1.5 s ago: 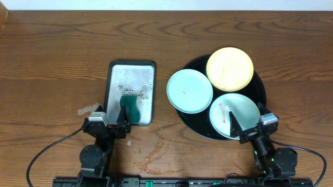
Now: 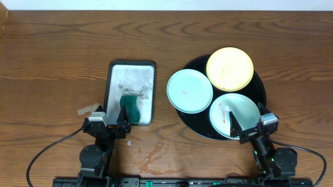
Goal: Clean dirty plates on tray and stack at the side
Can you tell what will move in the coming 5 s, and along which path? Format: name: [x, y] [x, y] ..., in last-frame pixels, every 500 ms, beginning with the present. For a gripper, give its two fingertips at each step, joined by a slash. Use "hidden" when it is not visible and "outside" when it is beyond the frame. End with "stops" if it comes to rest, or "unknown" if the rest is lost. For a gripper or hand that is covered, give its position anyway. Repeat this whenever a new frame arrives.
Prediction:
green and yellow sponge: [130, 109] [130, 109] [130, 109] [130, 109] [130, 109] [130, 109] [131, 110] [133, 108] [134, 102] [134, 103] [135, 105]
robot's left gripper: [101, 107]/[123, 107] [101, 107]/[123, 107] [101, 107]/[123, 107] [99, 104]/[121, 104] [97, 92]/[121, 91] [112, 98]/[133, 93] [126, 113]/[135, 109] [131, 106]/[134, 105] [128, 107]/[138, 104] [131, 106]/[132, 105] [128, 103]/[138, 100]
robot's right gripper: [230, 112]/[257, 104] [230, 112]/[257, 104] [230, 112]/[257, 104] [229, 112]/[256, 102] [235, 98]/[265, 87] [224, 79]/[247, 79] [223, 84]/[241, 85] [224, 84]/[241, 85] [238, 94]/[261, 100] [243, 106]/[264, 113] [241, 106]/[263, 113]

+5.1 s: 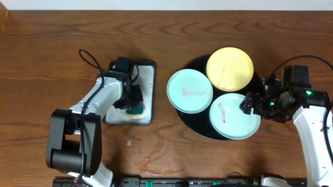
green and yellow sponge: [135, 106] [134, 108] [134, 109] [134, 109] [134, 110] [137, 105] [169, 102] [209, 101] [225, 105] [228, 108] [229, 111]
light blue plate with red streak: [235, 116] [235, 116] [235, 116] [235, 116] [235, 116] [235, 116] [230, 109] [230, 108] [227, 109] stops
light blue plate with faint smear: [189, 91] [189, 91] [189, 91] [189, 91] [189, 91] [189, 91] [187, 86] stops
yellow plate: [230, 69] [230, 69] [230, 69] [230, 69] [230, 69] [230, 69] [229, 64] stops
robot's left gripper: [133, 104]/[135, 103] [131, 100]/[132, 100] [126, 96]/[136, 93] [129, 103]/[139, 101] [131, 105]/[133, 105] [134, 99]/[135, 99] [168, 95]/[169, 95] [217, 97]/[219, 97] [230, 99]/[231, 100] [211, 104]/[212, 105] [227, 100]/[228, 100]
robot's right gripper: [240, 106]/[264, 113] [241, 110]/[262, 117] [242, 108]/[258, 114] [220, 102]/[236, 102] [241, 99]/[261, 105] [248, 110]/[264, 116] [252, 113]/[252, 113] [254, 115]/[254, 115] [249, 115]/[249, 115] stops

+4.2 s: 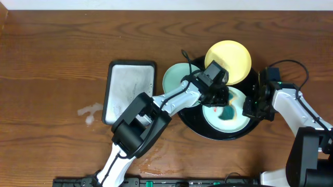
green and yellow sponge: [227, 106] [228, 109] [229, 112] [231, 115] [212, 104] [222, 102] [236, 123] [221, 110] [207, 97] [150, 92] [124, 98]
robot's left gripper: [228, 103]/[230, 103] [210, 103]/[211, 103] [236, 107]/[237, 107] [234, 110]/[236, 110] [206, 99]/[208, 99] [228, 98]/[229, 98] [240, 119]/[241, 119] [216, 102]/[218, 102] [209, 88]/[210, 88] [144, 79]/[146, 79] [119, 90]/[121, 89]
robot's right gripper: [249, 115]/[249, 115] [249, 116]/[249, 116] [249, 116]/[249, 116] [249, 116]/[249, 116] [248, 116]/[248, 116] [248, 117]/[248, 117] [249, 118]/[249, 118] [249, 118]/[249, 118] [259, 113]/[259, 113] [251, 98]/[261, 101] [246, 105]/[253, 108]

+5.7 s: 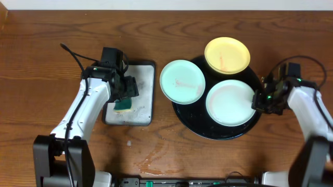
light blue plate with red streak: [231, 103] [235, 98] [232, 95] [232, 95] [232, 95] [234, 97] [234, 97] [234, 97] [233, 95] [249, 93] [287, 88]
robot's right gripper: [254, 106]/[254, 106] [259, 100]/[259, 100] [252, 92]/[252, 92] [253, 91]/[253, 91] [251, 90]/[251, 90] [253, 91]/[253, 91] [253, 91]/[253, 91] [253, 91]/[253, 91] [251, 91]/[251, 91] [253, 93]/[253, 93] [299, 89]/[299, 89]

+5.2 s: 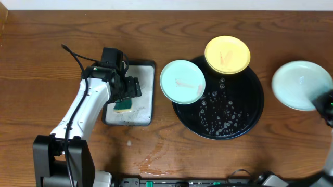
light blue plate with red streak: [302, 86] [302, 105] stops
light blue plate with faint smear: [183, 82] [183, 82] [182, 82] [182, 82] [182, 95] [193, 98] [201, 97] [201, 101] [204, 103] [208, 105] [211, 107]
yellow plate: [227, 55] [227, 55] [227, 55] [227, 55] [227, 55] [227, 55] [227, 55] [227, 55] [220, 52] [207, 47] [200, 44]
robot's right gripper: [325, 103]/[325, 103] [316, 110]/[321, 122] [252, 81]/[264, 86] [189, 102]/[201, 103] [193, 106]/[197, 108] [222, 93]/[222, 93] [216, 88]/[223, 82] [220, 106]/[237, 106] [217, 116]/[225, 120] [231, 113]/[231, 113] [231, 111]/[242, 112]

